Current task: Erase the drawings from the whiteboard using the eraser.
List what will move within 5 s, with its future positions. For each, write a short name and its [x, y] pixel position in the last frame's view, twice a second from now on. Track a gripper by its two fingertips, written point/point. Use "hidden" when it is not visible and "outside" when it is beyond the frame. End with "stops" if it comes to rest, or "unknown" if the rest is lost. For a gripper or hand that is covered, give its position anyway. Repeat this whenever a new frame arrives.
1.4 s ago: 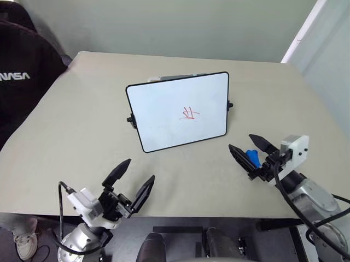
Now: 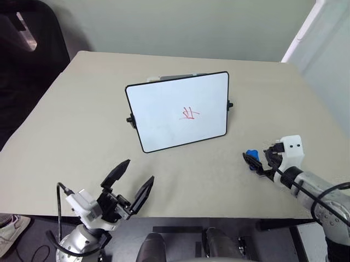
blue eraser: [253, 160] [244, 144] [231, 124] [212, 113] [204, 116] [196, 119] [193, 114] [199, 127] [200, 110] [199, 120] [192, 104]
left gripper: [130, 159]/[154, 176] [129, 160]/[153, 176] [129, 160]/[153, 176] [128, 159]/[152, 175] [123, 158]/[147, 173] [118, 158]/[142, 171] stops
right gripper: [243, 153]/[264, 151] [237, 143]/[252, 140] [229, 127]/[238, 123] [212, 118]/[218, 114] [204, 121]/[209, 116] [197, 123]/[201, 118] [194, 119]/[198, 113] [199, 131]/[203, 125] [200, 114]/[204, 108] [199, 123]/[203, 118] [191, 108]/[195, 102]

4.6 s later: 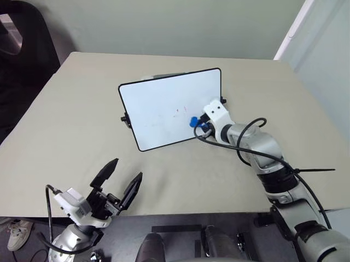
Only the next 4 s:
blue eraser: [199, 123] [190, 99] [186, 95] [181, 96] [180, 102] [178, 107] [200, 125] [222, 133] [244, 140]
right gripper: [199, 127]/[202, 121] [189, 103]/[194, 98] [186, 99]/[190, 93] [182, 100]/[185, 94] [180, 105]/[184, 100] [178, 110]/[182, 105] [200, 129]/[204, 124] [221, 137]/[227, 134] [243, 145]/[249, 143]

